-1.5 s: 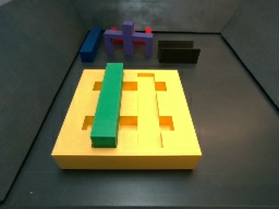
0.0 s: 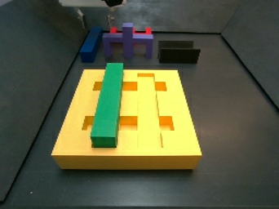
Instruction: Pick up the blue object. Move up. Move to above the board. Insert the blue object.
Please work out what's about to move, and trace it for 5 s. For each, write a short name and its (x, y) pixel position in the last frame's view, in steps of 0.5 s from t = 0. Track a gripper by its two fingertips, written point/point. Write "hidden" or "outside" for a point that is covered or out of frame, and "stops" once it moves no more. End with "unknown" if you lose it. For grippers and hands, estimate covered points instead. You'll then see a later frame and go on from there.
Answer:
blue rectangular bar: (91, 44) (91, 44) (91, 44) (91, 44) (92, 44) (92, 44) (91, 44) (89, 36) (83, 6) hidden hidden
robot gripper: (85, 29)/(110, 29) (84, 37)/(109, 36) (83, 44)/(107, 44) (85, 44)/(104, 44) (86, 43)/(102, 44) (87, 43)/(99, 43) (85, 43)/(99, 43) (84, 35)/(99, 35) outside outside outside

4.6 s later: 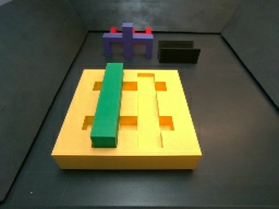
blue rectangular bar: hidden hidden hidden hidden (151, 14) (159, 50) (158, 81) (152, 99) (150, 105) (149, 106) (149, 108)
robot gripper: outside outside outside outside outside (142, 56)/(172, 55) (141, 78)/(169, 77) (138, 96)/(163, 96) (137, 102)/(161, 102) (136, 103)/(160, 104) (136, 107)/(160, 108)

